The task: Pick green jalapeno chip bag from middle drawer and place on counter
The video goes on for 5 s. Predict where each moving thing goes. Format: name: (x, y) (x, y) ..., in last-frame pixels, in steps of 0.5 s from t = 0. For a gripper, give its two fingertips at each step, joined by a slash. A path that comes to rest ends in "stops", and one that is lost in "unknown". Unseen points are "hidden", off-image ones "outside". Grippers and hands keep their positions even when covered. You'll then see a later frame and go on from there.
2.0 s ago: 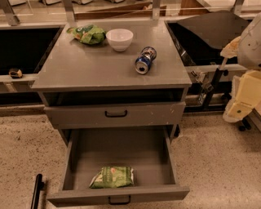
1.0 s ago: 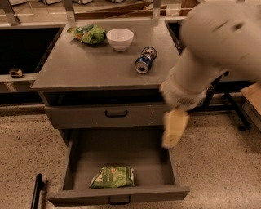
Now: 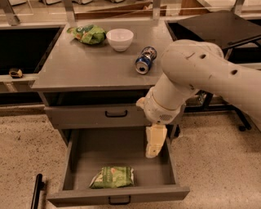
green jalapeno chip bag: (113, 177) (113, 177) (113, 177) (113, 177) (113, 177) (113, 177) (113, 177) (113, 177) (108, 176) (105, 173) (110, 170)
robot gripper: (137, 104)/(150, 156) (125, 123)/(143, 172) (114, 142)/(135, 188) (117, 140)/(136, 186) (122, 143)/(134, 180) (124, 149)/(134, 179) (126, 150)/(138, 185) (122, 156)/(134, 183) (120, 162)/(129, 177) (119, 161)/(122, 166) (119, 155)/(120, 159)

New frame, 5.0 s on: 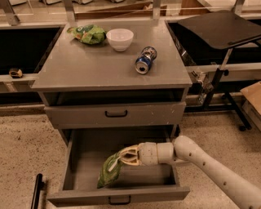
green jalapeno chip bag: (110, 170) (106, 172) (105, 171) (105, 164) (102, 141) (89, 111) (77, 81) (71, 59) (71, 54) (67, 46) (65, 41)
robot gripper: (119, 155)/(120, 159) (113, 156)/(115, 161) (111, 156)/(113, 161) (109, 149)/(111, 153) (105, 125)/(107, 129) (89, 88)/(92, 93) (74, 51)/(77, 58) (67, 32)/(71, 37) (65, 26)/(69, 31) (61, 19)/(64, 23) (60, 14)/(63, 19)

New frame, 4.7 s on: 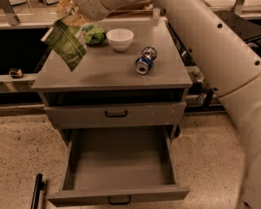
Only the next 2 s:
green jalapeno chip bag: (66, 43) (64, 39) (62, 36) (66, 41) (77, 51)
robot gripper: (60, 16)/(63, 21) (60, 13)/(63, 18) (60, 9)/(63, 15) (63, 8)/(66, 21) (73, 2)/(76, 38)

